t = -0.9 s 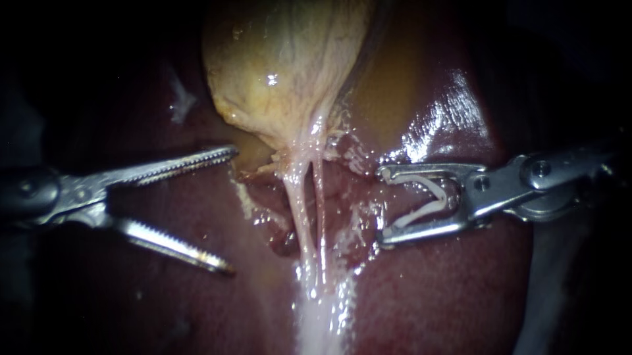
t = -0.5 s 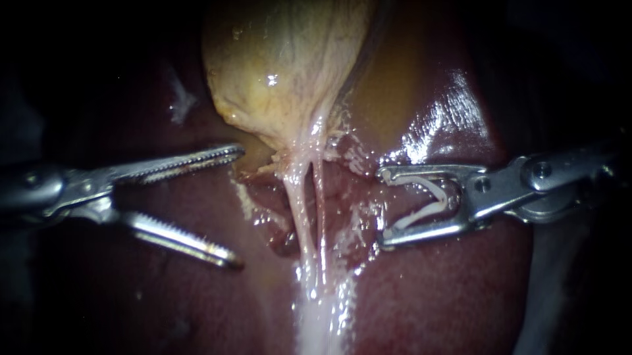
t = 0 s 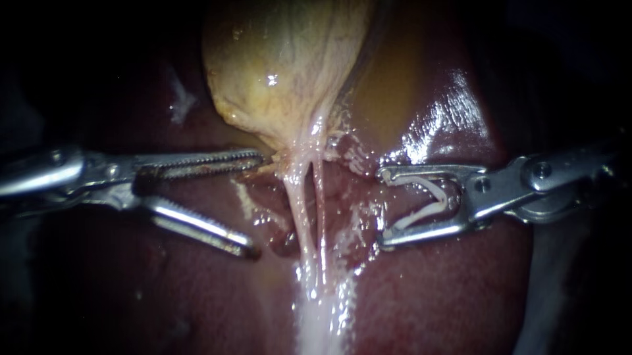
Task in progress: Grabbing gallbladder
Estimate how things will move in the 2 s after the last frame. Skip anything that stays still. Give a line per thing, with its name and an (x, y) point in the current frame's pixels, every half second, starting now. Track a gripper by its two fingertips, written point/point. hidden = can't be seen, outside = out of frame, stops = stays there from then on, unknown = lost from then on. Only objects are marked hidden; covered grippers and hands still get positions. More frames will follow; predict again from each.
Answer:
left gripper: (271, 158)/(260, 255) (293, 156)/(292, 217) (295, 151)/(294, 191) (290, 153)/(289, 162) (282, 151)/(281, 160)

